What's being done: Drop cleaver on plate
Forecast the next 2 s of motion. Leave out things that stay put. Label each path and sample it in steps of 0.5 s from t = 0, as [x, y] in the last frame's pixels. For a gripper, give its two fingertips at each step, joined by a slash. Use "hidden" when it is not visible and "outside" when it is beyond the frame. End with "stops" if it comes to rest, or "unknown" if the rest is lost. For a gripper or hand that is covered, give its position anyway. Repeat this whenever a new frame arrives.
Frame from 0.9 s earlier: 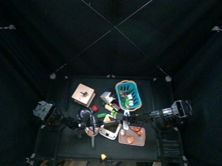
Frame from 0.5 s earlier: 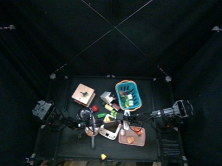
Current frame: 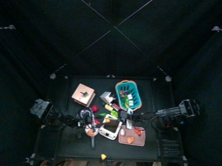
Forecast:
toy cleaver: [113, 119] [122, 127] [131, 135] [134, 136] [134, 134]
robot's left gripper: [104, 116]/[105, 124] [101, 112]/[102, 121] stops
robot's right gripper: [120, 121]/[120, 118] [127, 128]/[128, 125] [139, 138]/[139, 135] [140, 137]/[141, 134] [139, 135]/[141, 129]

